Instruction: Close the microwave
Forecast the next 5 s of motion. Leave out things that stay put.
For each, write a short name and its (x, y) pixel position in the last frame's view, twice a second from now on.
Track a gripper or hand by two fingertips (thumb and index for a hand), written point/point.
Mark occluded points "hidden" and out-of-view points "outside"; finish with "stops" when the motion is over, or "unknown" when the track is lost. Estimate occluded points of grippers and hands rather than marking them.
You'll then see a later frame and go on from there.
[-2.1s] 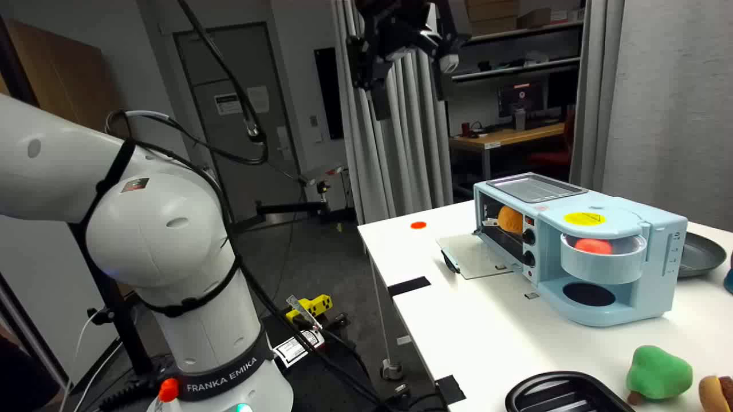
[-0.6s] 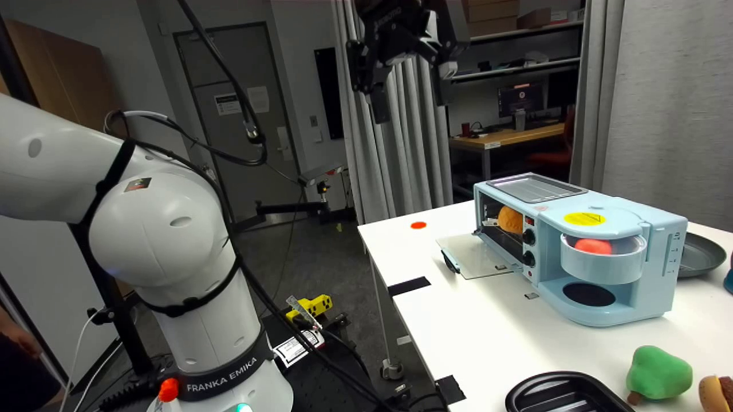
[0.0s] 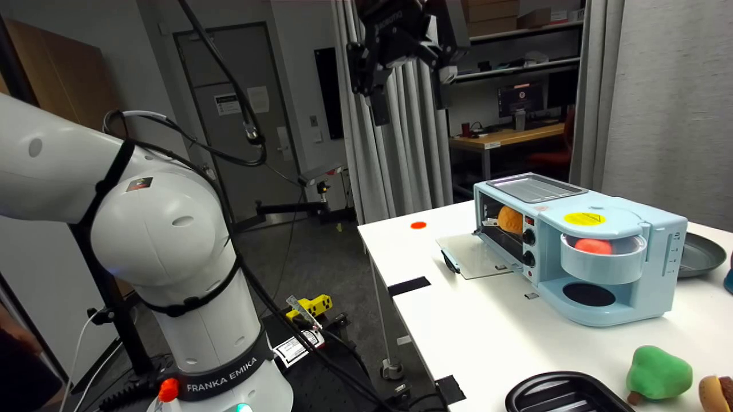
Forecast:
human hand on the left: (40, 346)/(35, 358) (42, 343)/(38, 356) (42, 342)/(38, 355) (46, 341)/(42, 354) (46, 341)/(42, 354) (45, 339)/(41, 351) (48, 335)/(47, 347) (55, 331)/(53, 343) (55, 331)/(52, 343) stops
human hand on the right: outside outside outside outside (16, 184)/(38, 189) (48, 196)/(74, 206) (47, 195)/(80, 196) (38, 188)/(72, 188) (69, 199)/(107, 199) (89, 209)/(118, 209) (106, 215)/(129, 216)
gripper: (441, 110)/(385, 125) (441, 111)/(385, 125) (444, 113)/(391, 126) (464, 180)/(425, 177) (446, 220)/(413, 210) (432, 243)/(405, 231) (431, 253)/(407, 241) (431, 254)/(407, 241) (422, 264)/(403, 249) (421, 271)/(407, 253) (430, 273)/(417, 255)

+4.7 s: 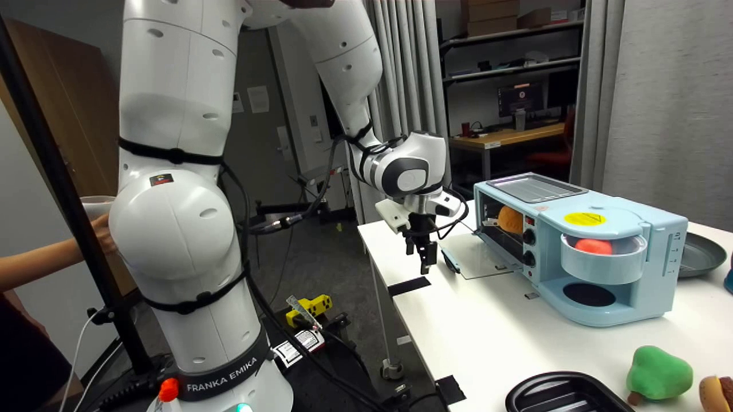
glass microwave door: (475, 255) (475, 255) (475, 255) (476, 254) (478, 248) (483, 239) (487, 234) (494, 228) (499, 225) stops
human hand on the right: (101, 213)/(124, 213) (112, 217)/(133, 219) (112, 214)/(134, 217) (106, 194)/(130, 196) (76, 169)/(108, 168) (61, 150)/(98, 146) (91, 153)/(119, 151) (98, 148)/(124, 145) (69, 127)/(102, 121) outside outside
gripper: (424, 272)/(411, 254) (436, 275)/(423, 257) (450, 280)/(437, 263) (455, 278)/(441, 262) (456, 268)/(443, 253) (465, 244)/(450, 231) (475, 231)/(460, 220) (487, 220)/(470, 210) (497, 212)/(480, 202) (490, 204)/(473, 194) (468, 189)/(452, 178)

